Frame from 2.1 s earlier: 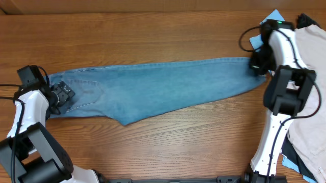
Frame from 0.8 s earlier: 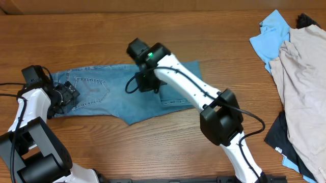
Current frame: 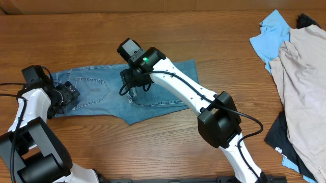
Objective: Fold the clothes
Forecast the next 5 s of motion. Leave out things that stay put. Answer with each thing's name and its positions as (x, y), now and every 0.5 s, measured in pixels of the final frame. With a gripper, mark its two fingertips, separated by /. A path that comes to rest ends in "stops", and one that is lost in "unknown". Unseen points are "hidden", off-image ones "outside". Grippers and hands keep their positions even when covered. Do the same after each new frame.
blue denim jeans: (127, 91) (127, 91) (127, 91) (127, 91) (127, 91) (123, 91) (72, 83) (102, 78) (112, 82) stops
robot's left gripper: (57, 109)/(76, 94) (52, 103)/(72, 87) (32, 102)/(51, 85) (45, 100)/(61, 86) (56, 92)/(60, 88) (50, 91)/(51, 91) (7, 57)/(7, 56) (92, 43)/(93, 43) (116, 60)/(116, 60) (126, 57)/(141, 53) (76, 70)/(93, 61)
robot's right gripper: (127, 84)/(143, 80) (172, 66)/(190, 63) (194, 56)/(213, 56) (193, 57)/(213, 56) (194, 57)/(213, 57) (201, 53)/(221, 54) (214, 51)/(234, 54) (214, 53)/(233, 55) (214, 54)/(234, 56) (210, 56)/(229, 59) (159, 67)/(177, 64)

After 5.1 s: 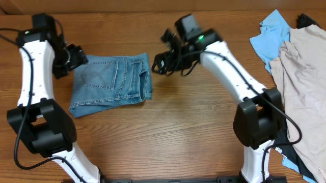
blue denim jeans: (111, 83) (111, 83) (112, 81) (114, 80) (115, 82) (118, 87) (120, 92) (124, 91) (127, 90) (128, 91) (111, 90)
robot's left gripper: (70, 73)/(87, 63) (65, 77)/(82, 66) (65, 77)/(82, 66) (65, 77)/(82, 66) (62, 58)/(79, 50) (83, 63)/(99, 59) (84, 103)/(98, 99) (79, 83)/(100, 77) (98, 66)/(117, 64) (118, 80)/(120, 80) (88, 82)/(89, 82)
robot's right gripper: (153, 70)/(169, 67) (131, 78)/(144, 75) (134, 73)/(135, 73) (142, 61)/(153, 60) (150, 73)/(162, 71) (126, 85)/(136, 82) (139, 84)/(150, 81) (165, 66)/(180, 63) (180, 42)/(201, 38) (195, 41)/(218, 39) (214, 37)/(237, 38)

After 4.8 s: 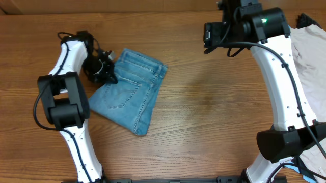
blue denim jeans: (129, 91) (84, 87) (56, 85) (55, 87) (52, 89) (45, 88) (39, 87) stops
robot's left gripper: (113, 82)/(113, 82) (37, 86)/(41, 84) (30, 73)/(44, 62) (100, 75)/(100, 75) (86, 101)/(86, 101) (67, 98)/(68, 98) (87, 65)/(105, 63) (98, 55)/(126, 58) (82, 63)/(115, 67) (71, 94)/(104, 94) (77, 98)/(108, 98)
robot's right gripper: (206, 39)/(229, 39) (216, 37)/(238, 38) (216, 39)/(239, 40) (216, 39)/(239, 41) (217, 41)/(240, 42) (217, 41)/(240, 42) (214, 36)/(242, 38) (213, 33)/(241, 32) (235, 45)/(269, 45) (233, 85)/(262, 85) (232, 97)/(261, 98)

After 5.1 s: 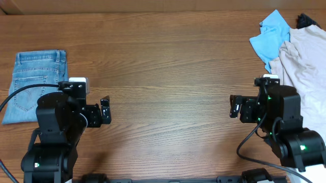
robot's left gripper: (77, 98)/(108, 98) (78, 97)/(109, 98) (80, 97)/(110, 97) (81, 97)/(110, 97) (83, 97)/(111, 97) (85, 97)/(113, 97) (75, 99)/(107, 100) (82, 102)/(112, 106) (83, 108)/(111, 107) stops
robot's right gripper: (231, 97)/(260, 98) (241, 104)/(272, 104) (240, 105)/(269, 102) (231, 103)/(257, 101) stops

